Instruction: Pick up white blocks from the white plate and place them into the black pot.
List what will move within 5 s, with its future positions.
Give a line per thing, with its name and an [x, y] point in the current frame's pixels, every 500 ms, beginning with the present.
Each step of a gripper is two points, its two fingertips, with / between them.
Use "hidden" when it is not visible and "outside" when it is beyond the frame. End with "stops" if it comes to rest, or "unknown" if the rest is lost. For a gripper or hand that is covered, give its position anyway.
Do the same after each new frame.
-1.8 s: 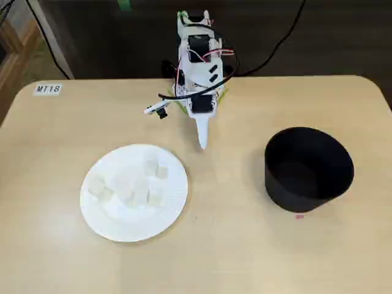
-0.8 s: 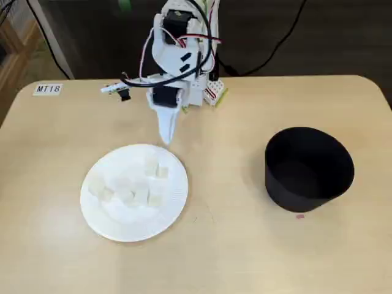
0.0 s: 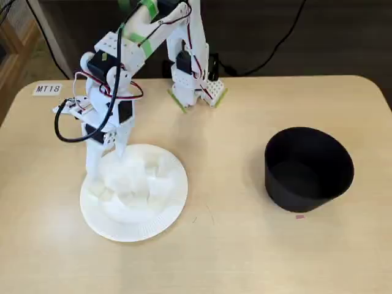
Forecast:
white block: [97, 186] [97, 186] [98, 185] [102, 184] [154, 175] [271, 160] [293, 171] [276, 182] stops
white robot gripper: [91, 178]/[120, 156] [84, 192]/[111, 171] [88, 192]/[109, 177] [95, 191]/[111, 178] [151, 183]/[160, 173] [277, 167]/[270, 162] [309, 161]/[300, 159] [211, 155]/[211, 152] [137, 158]/[142, 154] [101, 189]/[132, 169] [109, 198]/[135, 178]

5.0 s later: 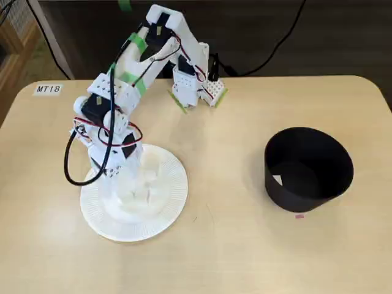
white block: [124, 190] [125, 191] [118, 187] [208, 168] [306, 168] [307, 187] [303, 177] stops
white robot gripper: [109, 198]/[135, 178] [114, 199]/[134, 185] [108, 196]/[127, 182] [207, 177]/[211, 166] [319, 165]/[301, 159] [286, 161]/[266, 154] [179, 137]/[178, 133] [153, 147]/[158, 138] [147, 166]/[156, 150] [143, 182]/[154, 160] [144, 183]/[153, 163]

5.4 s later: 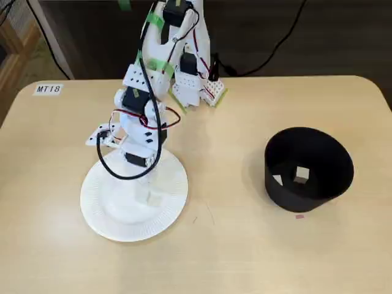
white block: [148, 171] [189, 173] [228, 179] [267, 185] [307, 190] [306, 193] stops
white block: [142, 192] [142, 192] [142, 192] [142, 192] [142, 192] [142, 192] [142, 192] [142, 192] [141, 192] [140, 192] [253, 179]
white robot gripper: [143, 182]/[151, 168] [187, 180]/[190, 168] [220, 174]/[220, 165] [254, 168]/[250, 162] [287, 162]/[280, 159] [178, 182]/[178, 174] [145, 195]/[151, 175] [140, 204]/[147, 181] [139, 203]/[146, 184] [137, 200]/[144, 187] [262, 186]/[253, 172]

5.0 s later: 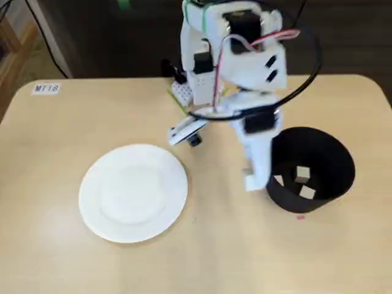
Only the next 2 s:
white block: [253, 179] [306, 143] [309, 168] [313, 183] [313, 183]
white robot gripper: [262, 186]/[253, 172] [317, 146]/[304, 137] [310, 149]/[291, 142] [215, 104]/[214, 100] [194, 125]/[194, 121]

